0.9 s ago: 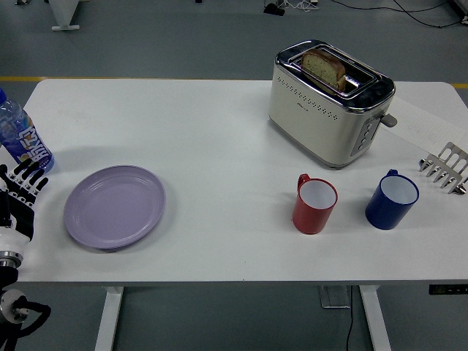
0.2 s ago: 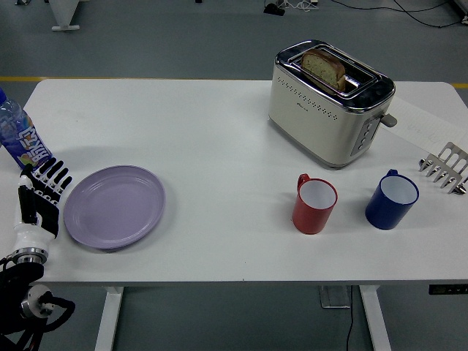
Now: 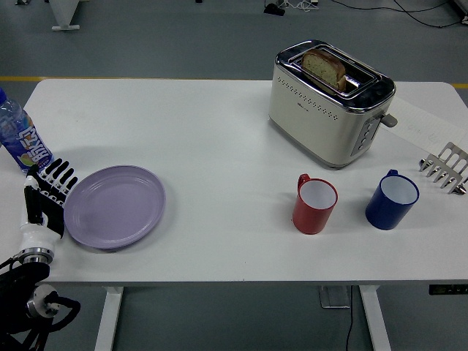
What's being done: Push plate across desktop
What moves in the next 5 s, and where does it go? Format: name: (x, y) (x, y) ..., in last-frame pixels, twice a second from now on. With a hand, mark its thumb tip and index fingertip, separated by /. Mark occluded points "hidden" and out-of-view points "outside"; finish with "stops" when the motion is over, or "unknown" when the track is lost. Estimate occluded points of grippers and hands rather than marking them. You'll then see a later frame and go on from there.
purple plate: (115, 207) (129, 203) (141, 200) (155, 203) (170, 208) (186, 212) (204, 219) (216, 227) (225, 233) stops
black and white robot hand: (35, 167)/(61, 160) (53, 164)/(78, 157) (65, 161)/(90, 154) (86, 163)/(109, 157) (103, 165)/(127, 159) (121, 165)/(146, 161) (142, 167)/(166, 165) (156, 171)/(180, 168) (166, 174)/(190, 172) (159, 168)/(184, 167) (111, 153)/(136, 150)

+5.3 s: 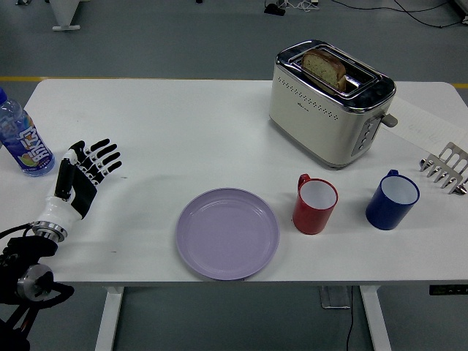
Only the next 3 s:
black and white robot hand: (82, 143)/(108, 140) (27, 137)/(56, 137) (1, 145)/(29, 145) (0, 144)/(21, 143) (0, 145)/(20, 144) (0, 148)/(14, 148) (0, 149)/(13, 149)

